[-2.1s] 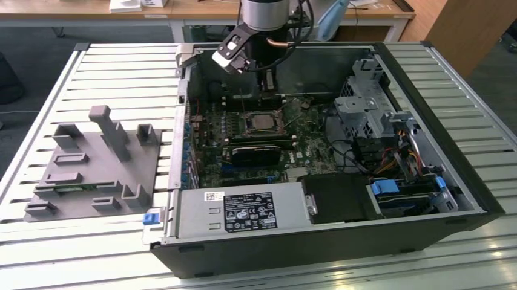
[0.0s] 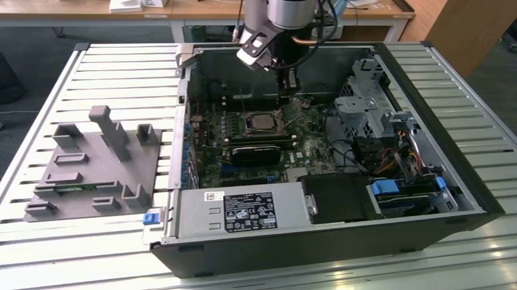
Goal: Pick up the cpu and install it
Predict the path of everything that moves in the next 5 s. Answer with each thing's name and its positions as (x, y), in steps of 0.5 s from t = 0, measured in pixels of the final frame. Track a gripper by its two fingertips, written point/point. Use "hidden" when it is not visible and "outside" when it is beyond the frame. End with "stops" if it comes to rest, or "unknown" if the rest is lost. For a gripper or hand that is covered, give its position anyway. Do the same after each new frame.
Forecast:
gripper: (283, 109)/(283, 109) (287, 109)/(287, 108) (290, 108)/(290, 107) (294, 107)/(294, 107) (297, 107)/(297, 107) (299, 106)/(299, 106) (301, 106)/(301, 106) (303, 106)/(303, 106) (305, 106)/(305, 106) stops

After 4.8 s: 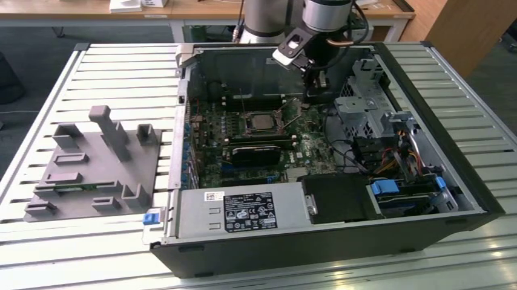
metal CPU socket cover plate: (286, 114) (286, 114) (286, 114) (285, 114) (283, 113) (280, 112) (278, 111) (276, 111) (273, 111) (271, 111) (267, 113)
gripper: (308, 107)/(308, 107) (307, 110)/(307, 109) (307, 111)/(306, 110) (302, 111)/(302, 110) (296, 111)/(296, 111) (291, 111)/(291, 111) (287, 111)/(287, 111) (283, 113)/(283, 113) (279, 116)/(279, 116) (275, 117)/(275, 117) (270, 118)/(270, 118)

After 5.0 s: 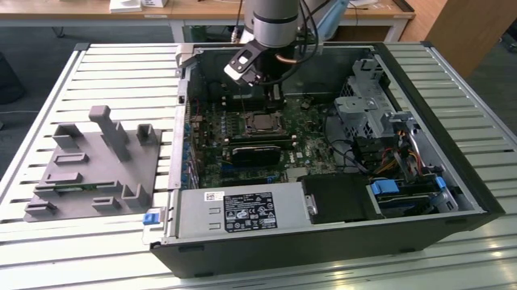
gripper: (270, 118)/(270, 118) (265, 119)/(265, 119) (262, 121)/(262, 121) (258, 123)/(258, 123) (256, 124)/(256, 124) (255, 125)/(255, 125) (255, 126)/(255, 126) (255, 125)/(255, 125) (255, 125)/(255, 124) (259, 124)/(259, 124) (261, 124)/(261, 124)

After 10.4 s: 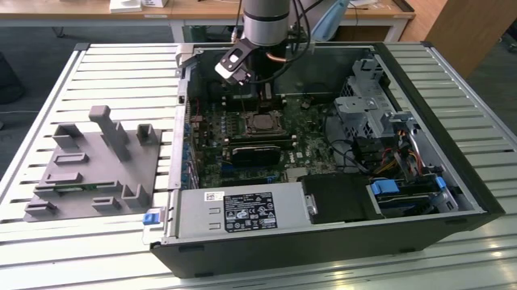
gripper: (263, 117)/(263, 117) (264, 112)/(264, 112) (264, 107)/(264, 107) (264, 104)/(264, 104) (264, 104)/(264, 104) (264, 104)/(264, 104) stops

